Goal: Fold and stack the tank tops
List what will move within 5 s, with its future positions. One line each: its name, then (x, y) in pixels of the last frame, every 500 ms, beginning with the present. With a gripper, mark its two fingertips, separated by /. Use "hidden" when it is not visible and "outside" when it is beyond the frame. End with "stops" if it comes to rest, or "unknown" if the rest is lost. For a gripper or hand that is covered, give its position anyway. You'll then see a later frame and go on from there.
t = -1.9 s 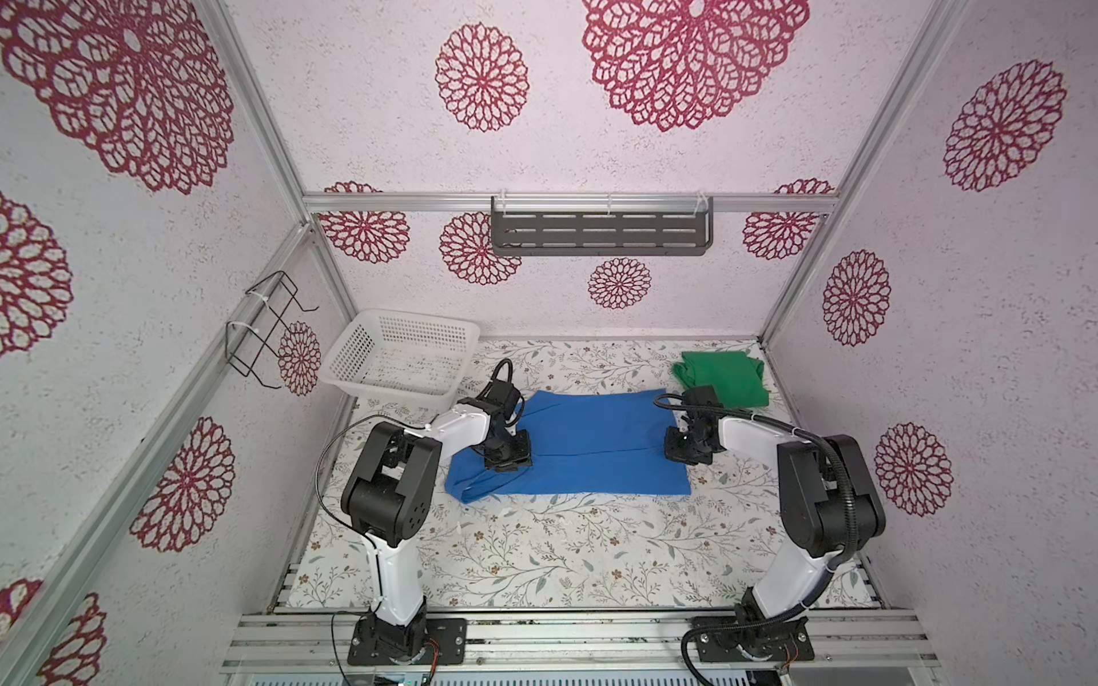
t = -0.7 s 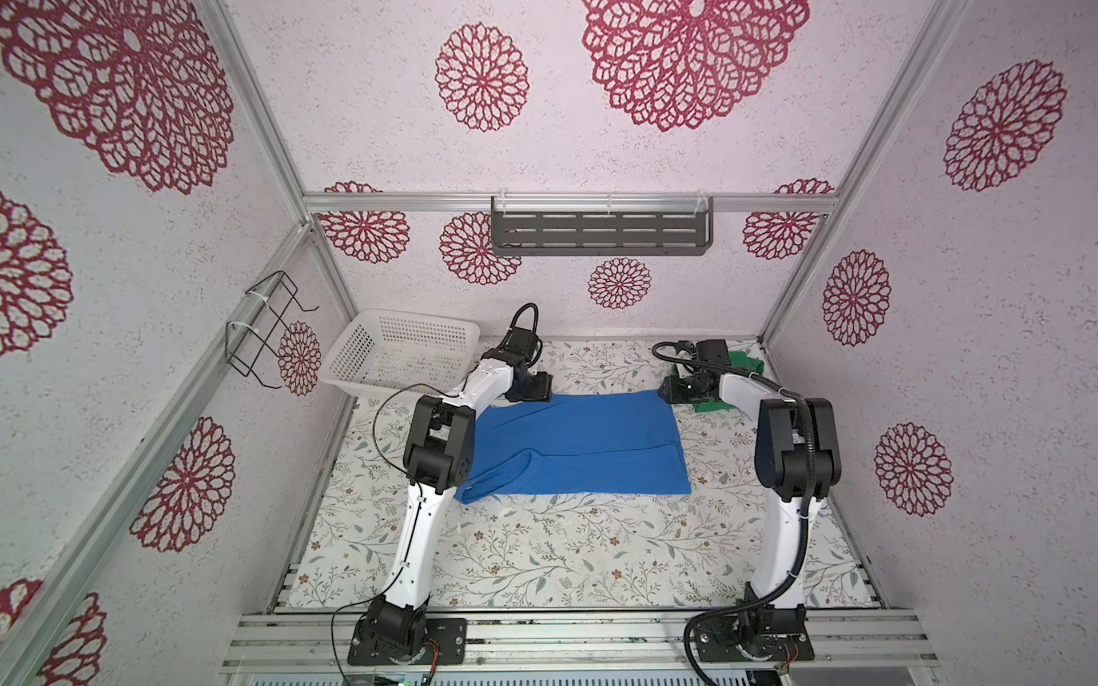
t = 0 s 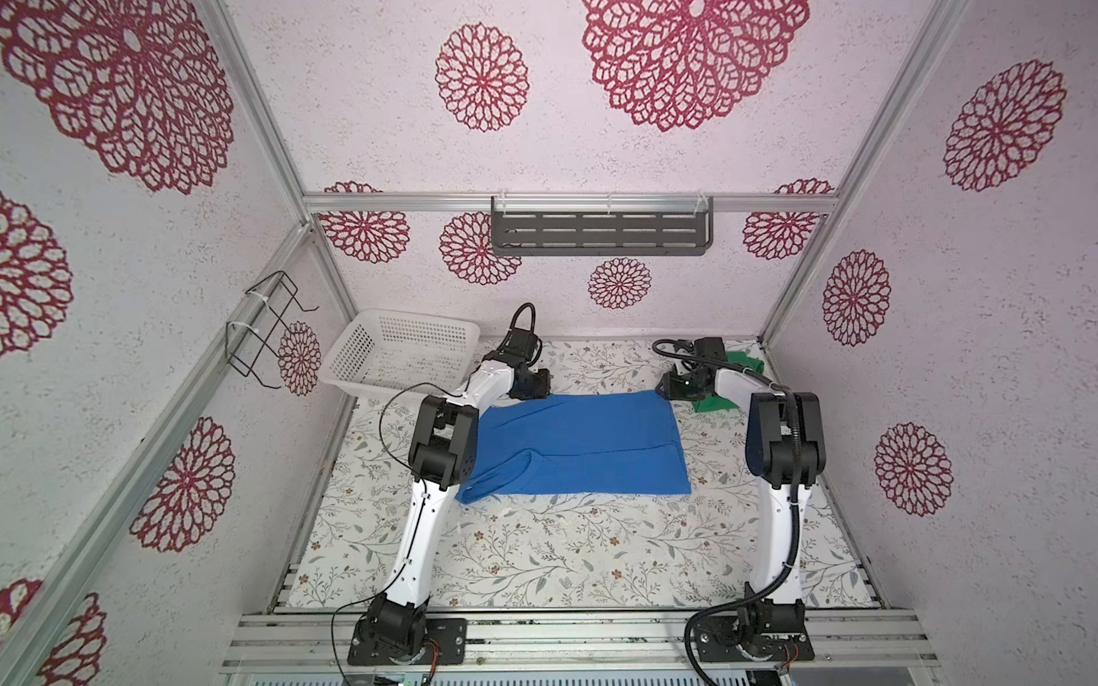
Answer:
robot's left gripper: (540, 392)/(548, 391) (544, 392)/(544, 392) (543, 393)/(544, 393) (539, 388)/(540, 388) (537, 404)/(537, 404) (537, 424)/(538, 424) (530, 448)/(534, 448) (497, 428)/(522, 423) (474, 418)/(499, 406) (488, 417)/(495, 414) (480, 421)/(480, 421)
robot's right gripper: (657, 389)/(671, 390) (660, 387)/(661, 387) (661, 386)/(662, 386) (667, 385)/(668, 385) (670, 400)/(671, 400) (677, 428)/(678, 428) (681, 449)/(684, 448) (680, 448)/(699, 451) (667, 453)/(685, 459) stops

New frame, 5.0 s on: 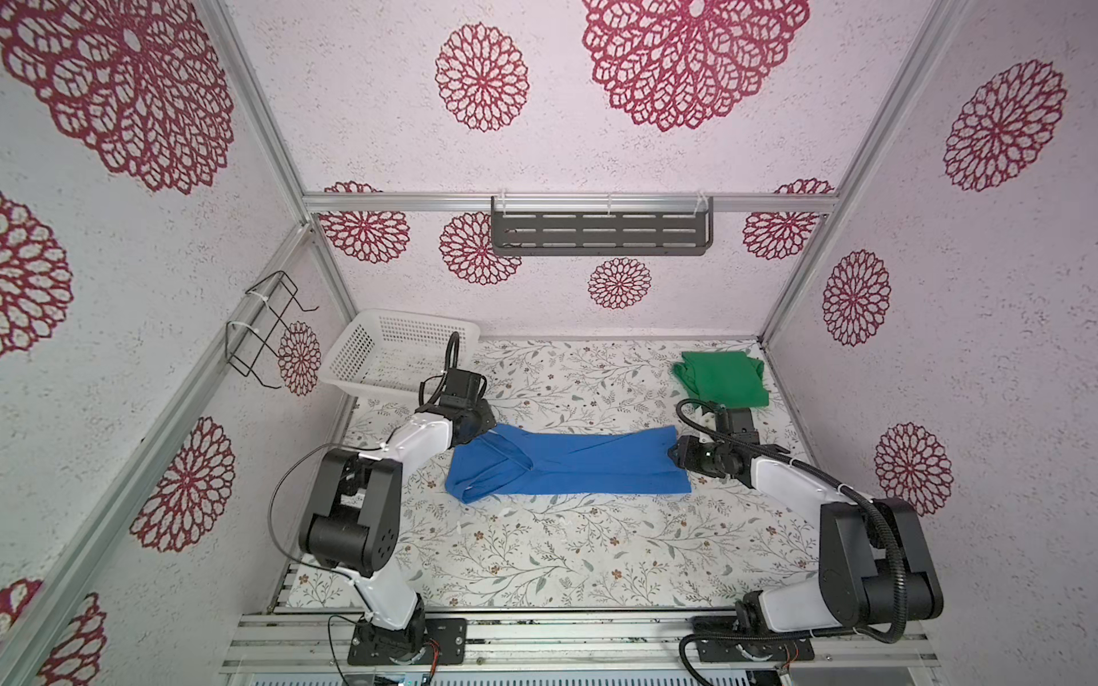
blue tank top: (566, 463) (566, 465) (566, 463) (566, 463) (566, 463) (562, 462) (560, 461) (561, 463) (576, 459) (583, 470) (586, 476)
robot's left gripper: (480, 421)/(480, 421) (457, 451)/(474, 442) (435, 467)/(459, 455) (441, 514)/(468, 501) (456, 493)/(456, 493) (437, 484)/(447, 479) (421, 464)/(448, 452) (502, 454)/(521, 445) (521, 432)/(540, 425) (565, 404)/(585, 403) (559, 399)/(593, 404)
robot's right gripper: (669, 453)/(687, 458) (668, 453)/(686, 459) (661, 458)/(681, 464) (658, 457)/(677, 462) (658, 457)/(678, 462) (654, 468)/(675, 473) (656, 449)/(675, 451) (658, 461)/(660, 461) (658, 490)/(659, 490) (598, 555)/(599, 555) (623, 513)/(648, 517)

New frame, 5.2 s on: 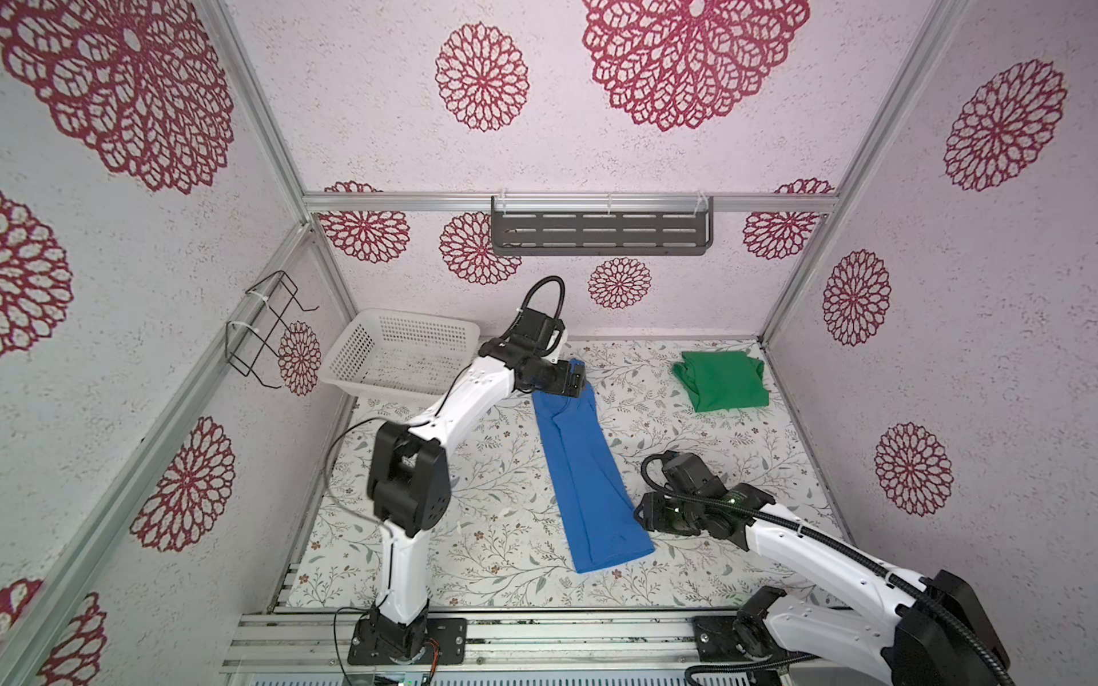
blue tank top: (587, 473) (585, 472) (585, 472) (585, 472) (579, 467) (573, 459) (567, 452) (566, 446) stops
robot's left gripper: (548, 382)/(585, 386) (529, 538)/(557, 529) (562, 567)/(581, 558) (576, 570)/(577, 570) (542, 578)/(542, 578) (528, 546)/(528, 546) (532, 504)/(532, 504) (531, 479)/(531, 479) (522, 451)/(540, 445) (506, 472)/(524, 464) (517, 469)/(534, 461)
robot's right gripper: (634, 517)/(655, 520) (642, 529)/(659, 533) (644, 543)/(661, 547) (648, 548)/(649, 548) (627, 566)/(628, 567) (608, 523)/(609, 523) (609, 488)/(610, 488) (603, 465)/(604, 465) (597, 447)/(615, 446) (609, 459)/(623, 460) (597, 462)/(613, 464)

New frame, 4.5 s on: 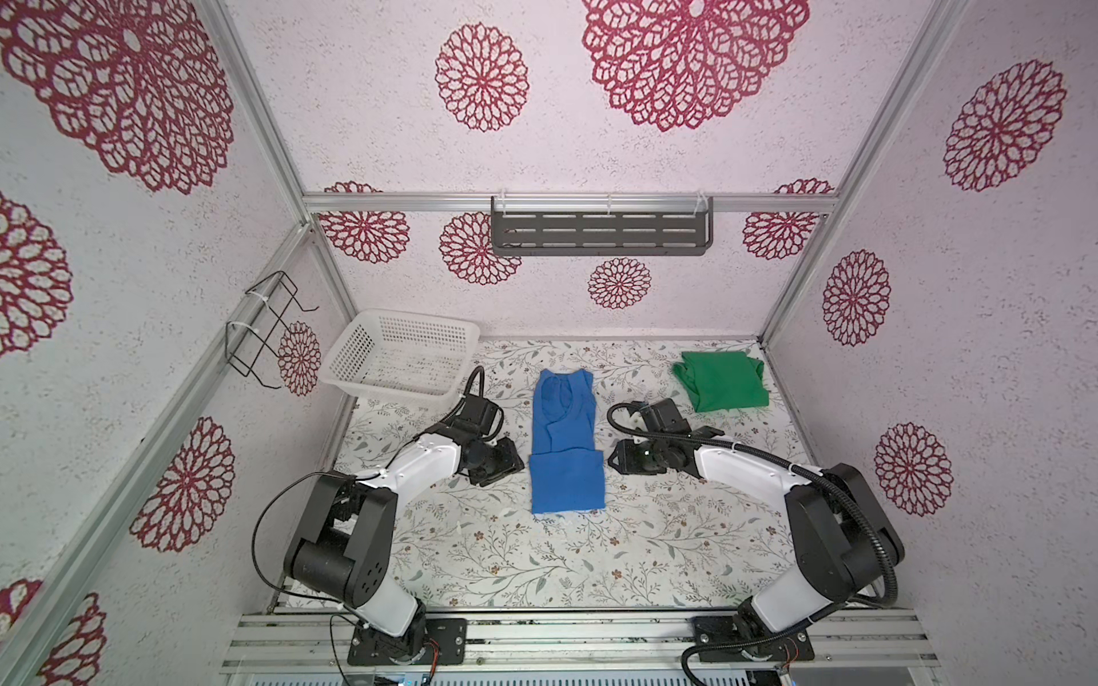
robot's left gripper: (506, 474)/(524, 466) (518, 469)/(534, 460) (533, 460)/(533, 460) (536, 441)/(536, 441) (534, 420)/(534, 420) (522, 424)/(531, 420) (517, 475)/(537, 466) (526, 499)/(542, 490) (543, 481)/(556, 472) (530, 476)/(549, 465) (523, 512)/(540, 500)
robot's right gripper: (609, 462)/(623, 463) (596, 462)/(612, 464) (597, 459)/(601, 460) (602, 449)/(602, 449) (597, 427)/(598, 427) (600, 429)/(617, 430) (613, 451)/(632, 454) (600, 490)/(606, 491) (593, 489)/(597, 490) (600, 470)/(613, 472) (601, 494)/(616, 501)

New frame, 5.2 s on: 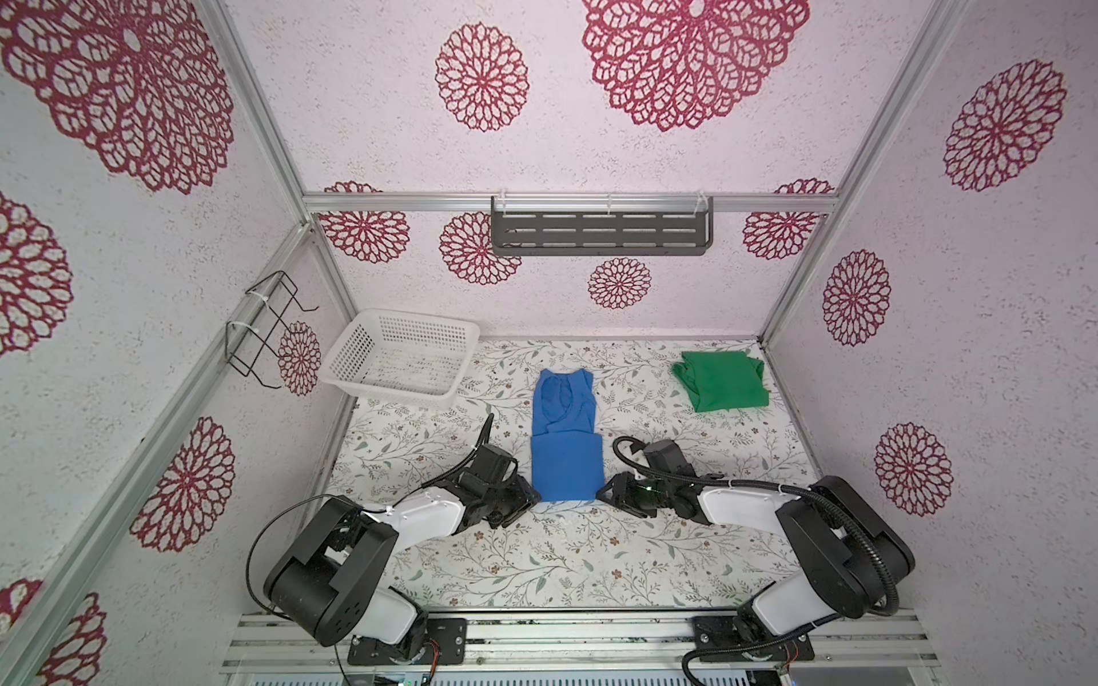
robot's left gripper: (527, 510)/(541, 499) (535, 504)/(545, 495) (536, 502)/(536, 502) (529, 506)/(529, 506) (525, 466)/(525, 466) (525, 435)/(525, 435) (527, 406)/(527, 406) (505, 398)/(524, 387) (525, 410)/(542, 403) (526, 409)/(535, 405) (533, 421)/(533, 420)
robot's right gripper: (597, 496)/(611, 503) (592, 494)/(603, 499) (599, 499)/(600, 500) (595, 497)/(596, 497) (598, 472)/(599, 472) (600, 438)/(601, 438) (595, 413)/(596, 413) (594, 403)/(616, 402) (586, 399)/(598, 399) (586, 410)/(588, 410) (587, 422)/(588, 422)

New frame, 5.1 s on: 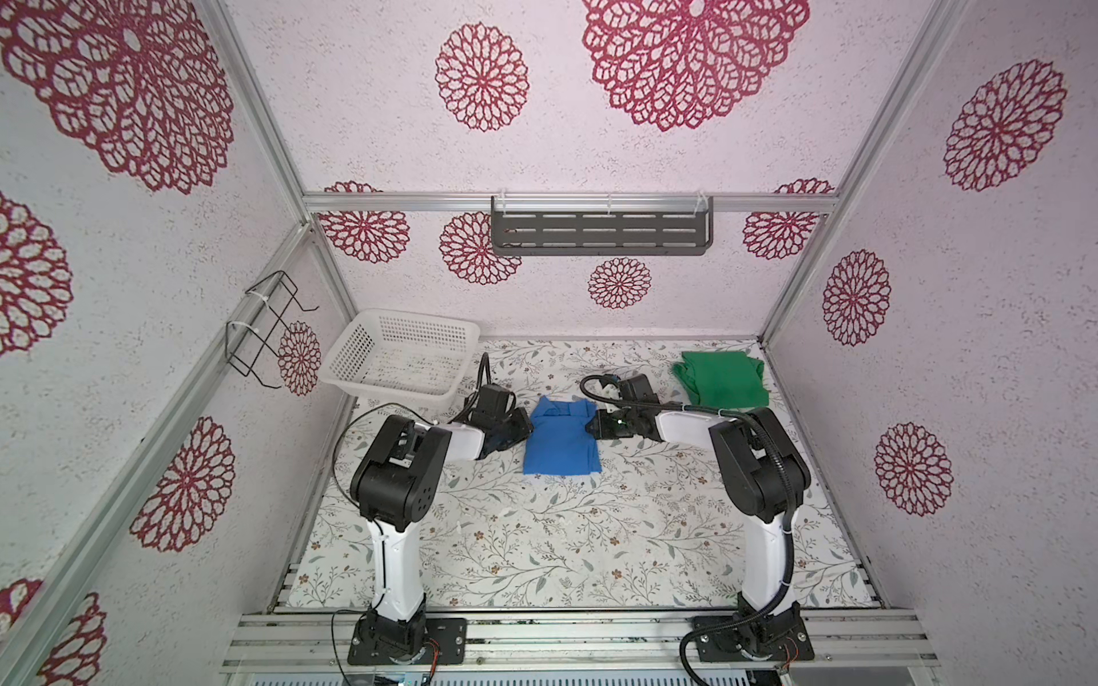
blue tank top: (563, 437) (559, 484) (559, 468) stops
robot's left gripper: (532, 428)/(533, 427) (527, 455)/(527, 455) (529, 430)/(530, 430) (506, 430)/(521, 423) (530, 472)/(542, 466) stops
robot's right gripper: (586, 428)/(587, 428) (581, 463)/(582, 463) (586, 438)/(587, 438) (591, 443)/(606, 442) (599, 483)/(600, 483) (584, 485)/(591, 486) (591, 498)/(591, 499) (609, 500)/(611, 500) (593, 503)/(601, 504) (596, 511)/(607, 514) (592, 508)/(595, 508)

